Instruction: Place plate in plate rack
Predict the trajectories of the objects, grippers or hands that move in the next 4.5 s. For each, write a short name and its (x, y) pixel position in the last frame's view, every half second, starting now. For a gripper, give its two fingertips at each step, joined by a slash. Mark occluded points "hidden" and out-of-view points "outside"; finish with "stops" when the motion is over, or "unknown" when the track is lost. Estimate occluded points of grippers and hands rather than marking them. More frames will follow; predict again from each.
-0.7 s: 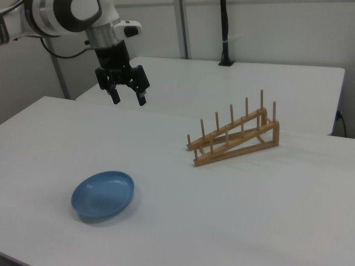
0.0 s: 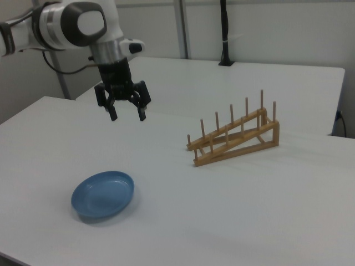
blue plate: (103, 194) (108, 187) (114, 179) (120, 171) (155, 143) (190, 114) (217, 93) (216, 101) (216, 110) (216, 120)
black robot gripper: (114, 120)/(143, 120) (124, 134)/(144, 134) (134, 148)/(146, 148) (144, 161)/(147, 161) (174, 133)/(178, 133) (204, 106)/(208, 105) (226, 86)/(231, 85) (223, 94)/(228, 92) (211, 92)/(221, 91) (197, 89)/(214, 88)

